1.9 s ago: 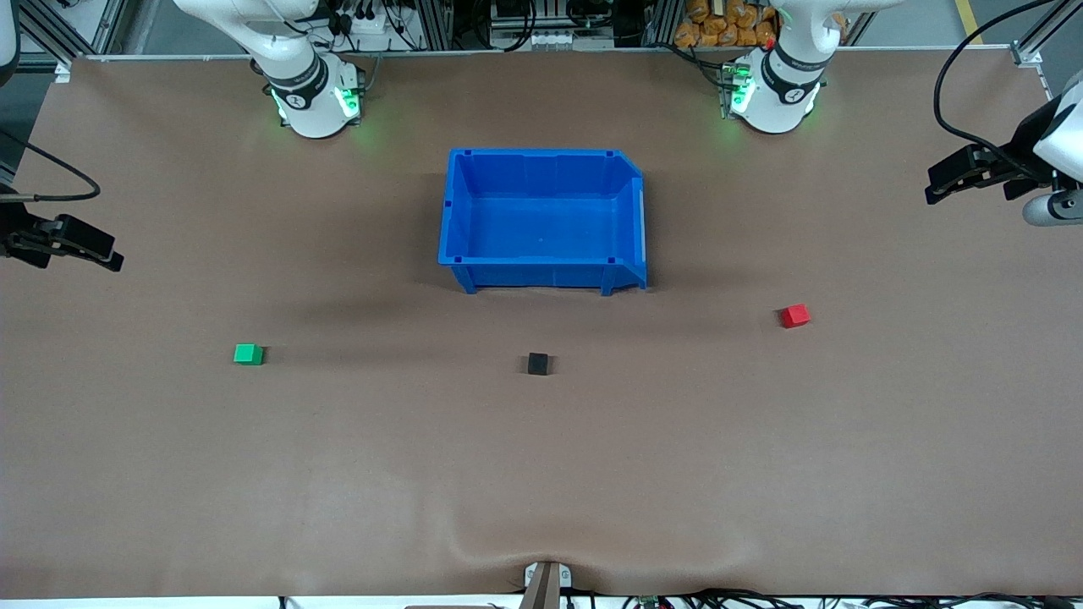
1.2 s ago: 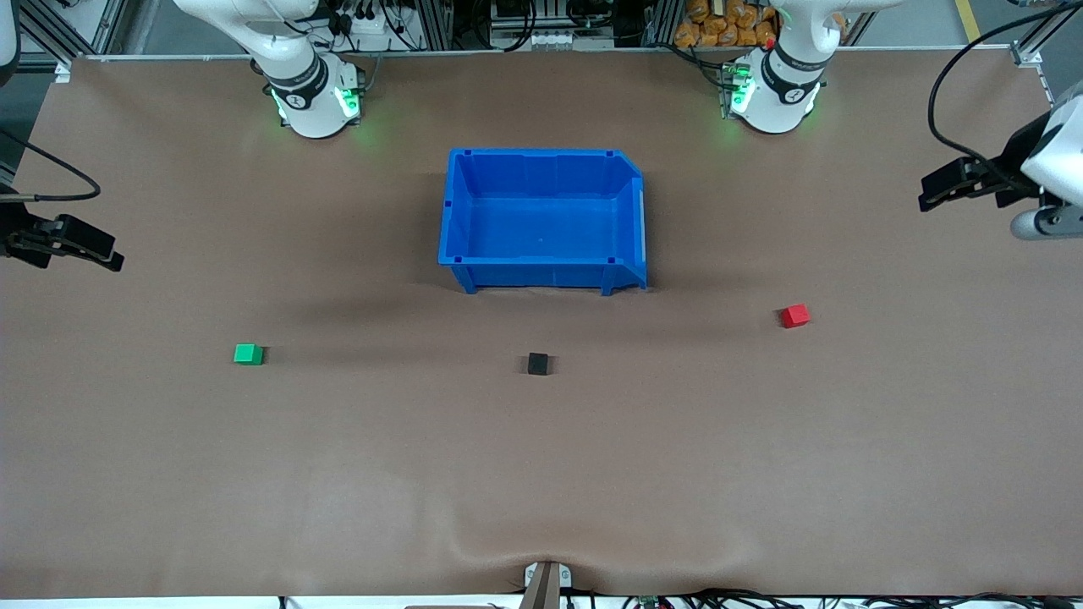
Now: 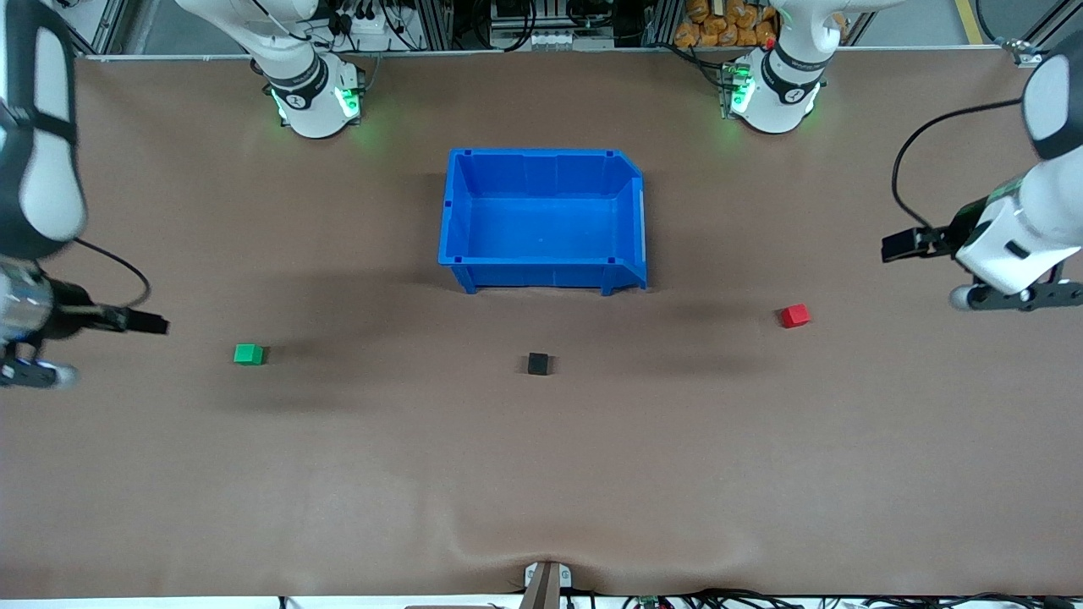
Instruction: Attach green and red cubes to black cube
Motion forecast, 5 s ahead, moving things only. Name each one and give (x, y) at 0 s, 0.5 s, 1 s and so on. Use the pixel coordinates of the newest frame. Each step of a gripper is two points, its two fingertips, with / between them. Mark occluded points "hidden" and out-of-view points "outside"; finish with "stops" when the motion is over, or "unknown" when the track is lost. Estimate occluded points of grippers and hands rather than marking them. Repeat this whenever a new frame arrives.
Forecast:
green cube: (249, 354) (249, 354) (249, 354) (249, 354) (249, 354) (249, 354) (248, 362) (246, 378) hidden hidden hidden
robot's left gripper: (891, 260)/(956, 256) (844, 304)/(900, 302) (819, 319)/(870, 318) (801, 326)/(848, 326) (799, 327)/(845, 326) (794, 327)/(841, 324) (792, 323)/(837, 318) (786, 321)/(829, 314) (782, 326)/(819, 318) (786, 325)/(809, 320) (793, 330)/(810, 326)
robot's right gripper: (107, 319)/(161, 326) (172, 351)/(218, 356) (224, 365)/(270, 365) (217, 350)/(261, 350) (221, 350)/(264, 351) (234, 351)/(259, 351) (239, 358)/(258, 356) (234, 380)/(253, 372) (290, 388)/(304, 371) (354, 396)/(364, 376) (451, 393)/(453, 374)

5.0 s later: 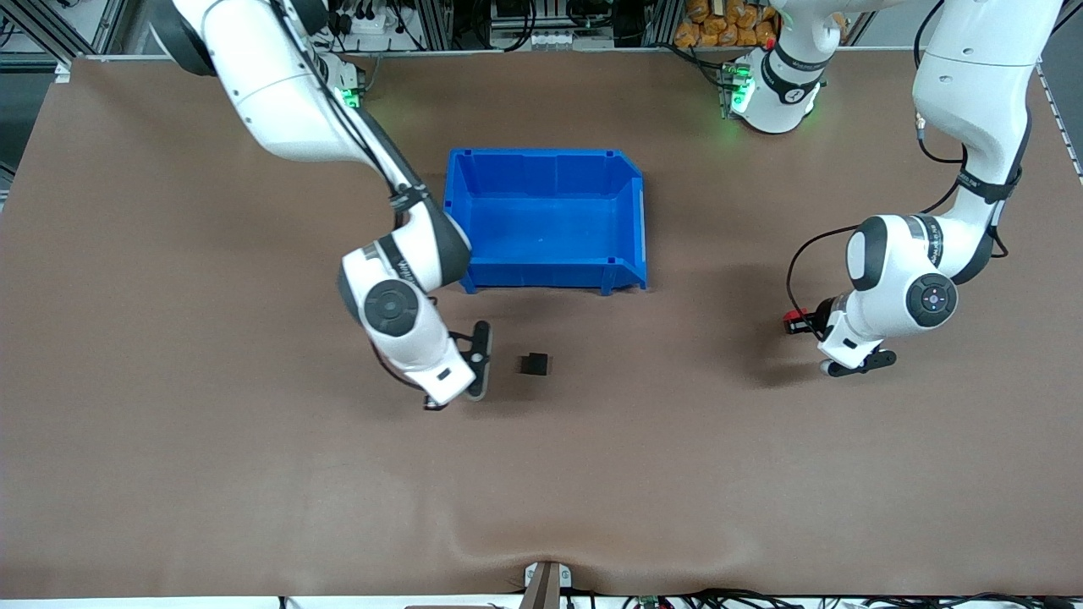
red cube: (795, 321) (798, 333) (779, 344) (754, 349) (716, 354) (672, 363) (624, 369) (578, 365) (558, 358) (556, 354) (560, 362)
robot's left gripper: (792, 329)/(810, 325) (800, 341)/(817, 334) (778, 351)/(792, 341) (750, 358)/(761, 343) (718, 363)/(726, 346) (679, 371)/(684, 352) (622, 378)/(623, 358) (578, 370)/(578, 351) (562, 362)/(562, 344) (558, 357)/(559, 339) (564, 368)/(564, 349)
robot's right gripper: (447, 394)/(449, 375) (479, 372)/(480, 353) (493, 364)/(496, 345) (502, 372)/(504, 354) (511, 368)/(513, 350) (511, 373)/(516, 342) (505, 375)/(511, 330) (445, 383)/(463, 336) (324, 396)/(364, 351) (161, 372)/(219, 335) (97, 299)/(163, 282)

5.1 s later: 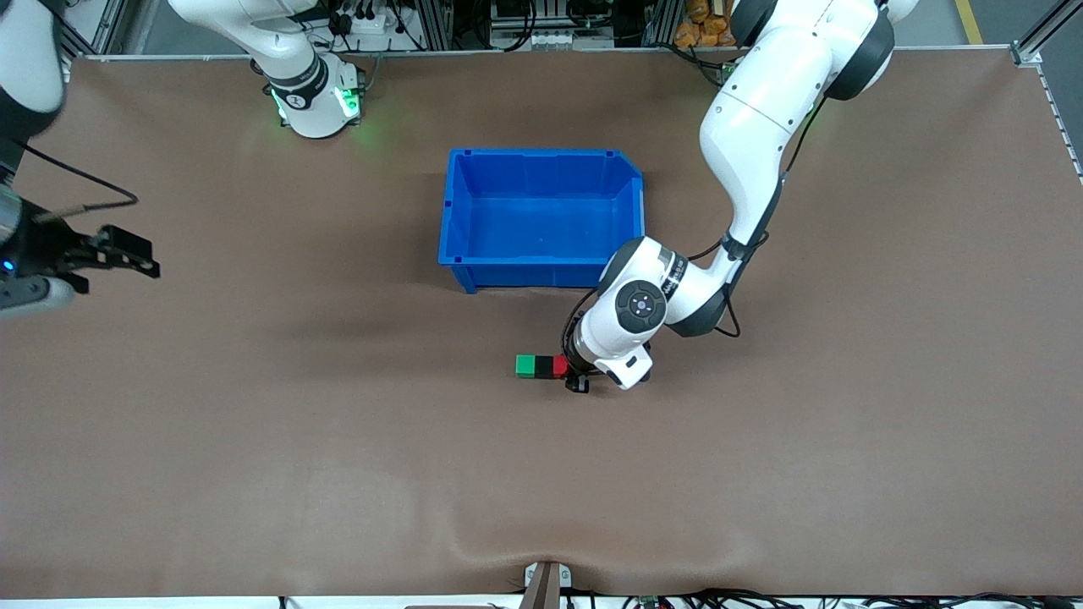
robot's left gripper: (566, 372)/(566, 354) (565, 379)/(565, 359) (571, 400)/(572, 353) (619, 384)/(633, 332) (661, 374)/(689, 329) (768, 370)/(810, 335) (837, 307)/(900, 293) (877, 231)/(947, 223) (893, 179)/(965, 170) (898, 171)/(972, 168) (905, 175)/(979, 171)
robot's right gripper: (88, 285)/(153, 270) (50, 230)/(117, 219) (49, 203)/(115, 198) (42, 190)/(108, 189) stops

